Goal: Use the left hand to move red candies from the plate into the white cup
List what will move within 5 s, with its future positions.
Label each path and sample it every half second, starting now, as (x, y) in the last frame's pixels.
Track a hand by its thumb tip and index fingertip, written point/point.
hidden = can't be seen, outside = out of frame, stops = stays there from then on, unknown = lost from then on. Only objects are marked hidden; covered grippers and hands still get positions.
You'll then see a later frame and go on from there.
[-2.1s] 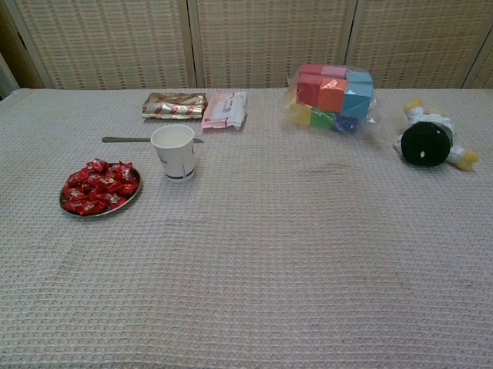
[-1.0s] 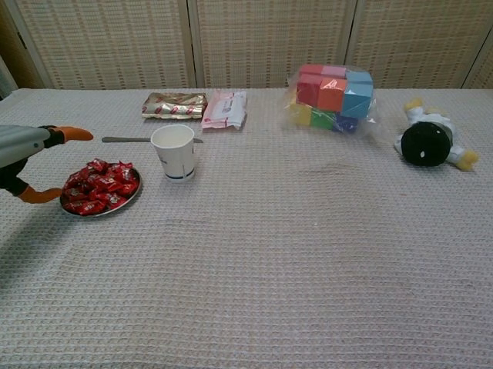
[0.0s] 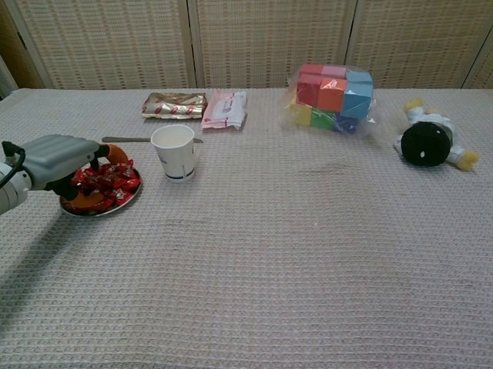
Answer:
red wrapped candy: (105, 184) (103, 184) (100, 187) (98, 189) (97, 186) (97, 171) (121, 138) (165, 105) (170, 124) hidden hidden
red wrapped candy: (76, 179) (76, 179) (75, 181) hidden hidden (67, 184) stops
grey robot hand with orange fingertips: (102, 195)/(126, 161) (102, 197)/(119, 172) (103, 197)/(115, 179) (102, 196)/(104, 185) (99, 193)/(101, 182) (97, 177)/(101, 166) (121, 144)/(125, 133) (164, 111)/(168, 101) (162, 129)/(173, 114) (131, 144)/(156, 107) (66, 196)/(98, 149)

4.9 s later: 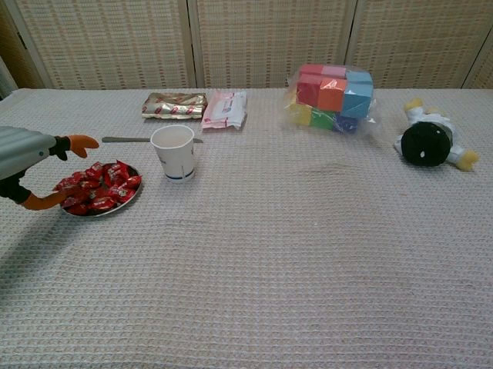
red wrapped candy: (75, 200) (75, 200) (76, 199) (79, 200) (82, 200) (86, 199) (92, 193) (103, 161) (144, 114) (191, 120) (180, 131)
red wrapped candy: (67, 184) (67, 184) (67, 184) (66, 186) (65, 188) (64, 189) (67, 185) (79, 160) (117, 115) (165, 119) (156, 127)
red wrapped candy: (102, 204) (102, 204) (102, 204) (104, 202) (102, 203) (102, 202) (102, 203) (112, 218) stops
red wrapped candy: (69, 191) (69, 191) (69, 191) (66, 195) (61, 200) (57, 205) stops
grey robot hand with orange fingertips: (66, 194)/(98, 146) (66, 205)/(97, 160) (67, 208)/(93, 171) (68, 208)/(87, 185) (71, 206)/(81, 193) (75, 202)/(80, 194) (80, 195)/(85, 188) (94, 168)/(95, 160) (136, 122)/(134, 114) (182, 126)/(181, 118) (169, 136)/(171, 129)

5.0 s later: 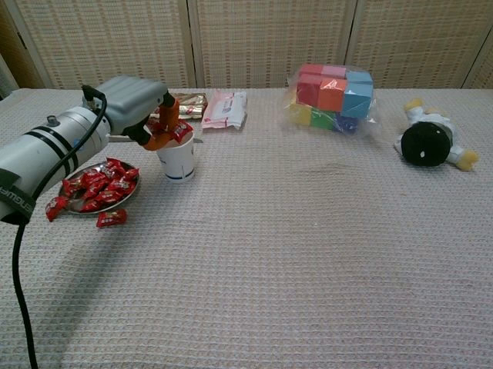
red wrapped candy: (180, 131) (181, 135) (184, 135) (178, 144) hidden hidden hidden hidden hidden hidden hidden
red wrapped candy: (156, 127) (157, 131) (160, 131) (151, 180) (150, 191) stops
red wrapped candy: (112, 218) (112, 218) (112, 218) (112, 218) (112, 218) (112, 218) (112, 218) (109, 218) (92, 226) (77, 234) (68, 244)
grey robot hand with orange fingertips: (169, 136)/(171, 129) (171, 140)/(173, 133) (174, 139)/(176, 133) (170, 135)/(180, 130) (166, 132)/(180, 121) (125, 168)/(143, 147) (110, 220)/(132, 195) (116, 231)/(131, 214) (113, 224)/(118, 223) (100, 219)/(105, 222) (87, 222)/(92, 227)

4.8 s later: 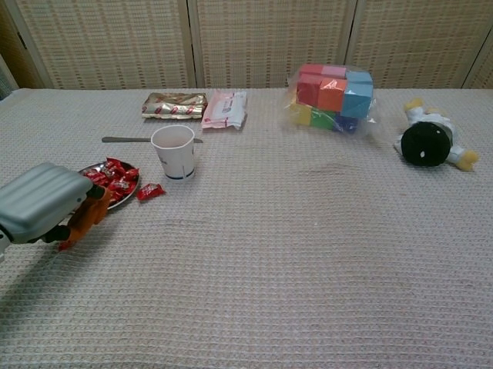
red wrapped candy: (70, 241) (64, 249) (55, 258) (43, 266) (36, 274) (29, 275) (30, 270) (46, 235) (105, 163) (164, 125) (173, 138)
grey robot hand with orange fingertips: (92, 218)/(98, 223) (80, 227)/(84, 233) (63, 243)/(77, 240) (42, 264)/(63, 251) (29, 278)/(54, 263) (23, 289)/(63, 251) (30, 282)/(53, 258) (50, 242)/(57, 234) (109, 170)/(115, 164) (167, 133)/(171, 127) (167, 137)/(182, 119)

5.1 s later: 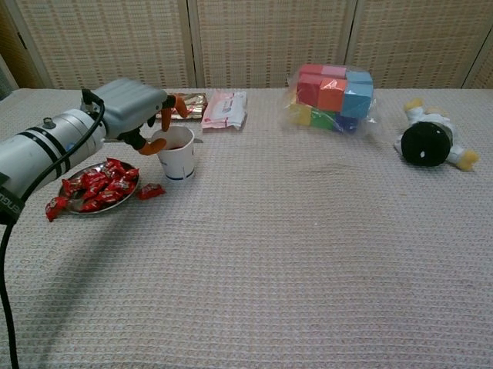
round metal plate: (99, 188) (99, 188) (99, 188) (92, 188) (62, 191) (51, 193) (46, 195) (49, 188) stops
red wrapped candy: (55, 208) (55, 208) (55, 208) (50, 211) (32, 218) (17, 219) (5, 241) (5, 241) (6, 240) (5, 244) (23, 209)
grey robot hand with orange fingertips: (165, 141)/(185, 117) (119, 156)/(146, 111) (55, 220)/(78, 175) (53, 226)/(69, 200) (51, 222)/(54, 211) (51, 216)/(54, 207) (45, 222)/(51, 213) (52, 222)/(74, 189) (4, 255)/(27, 202) (0, 256)/(14, 231) (22, 218)/(30, 203)

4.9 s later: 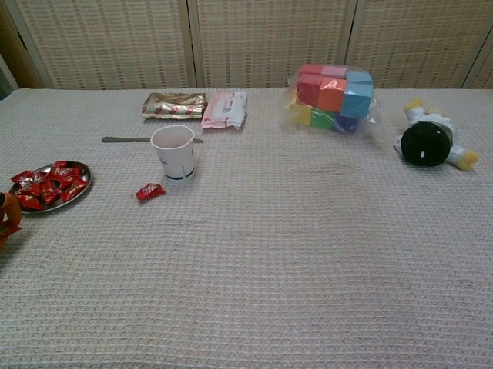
red wrapped candy: (150, 191) (150, 191) (150, 191) (150, 191) (150, 191) (151, 191) (152, 191) (153, 190) (152, 193) (154, 196) (157, 199)
red wrapped candy: (8, 230) (86, 124) (159, 121) (171, 139) (172, 143) stops
grey robot hand with orange fingertips: (5, 239)/(14, 224) (86, 132)/(94, 119) (160, 126)/(166, 116) (169, 140)/(185, 117) (140, 171)/(159, 140) (126, 204)/(146, 171) (135, 208)/(153, 177) (139, 199)/(155, 171) (142, 200)/(155, 181) (145, 204)/(155, 190) (149, 207)/(158, 194)

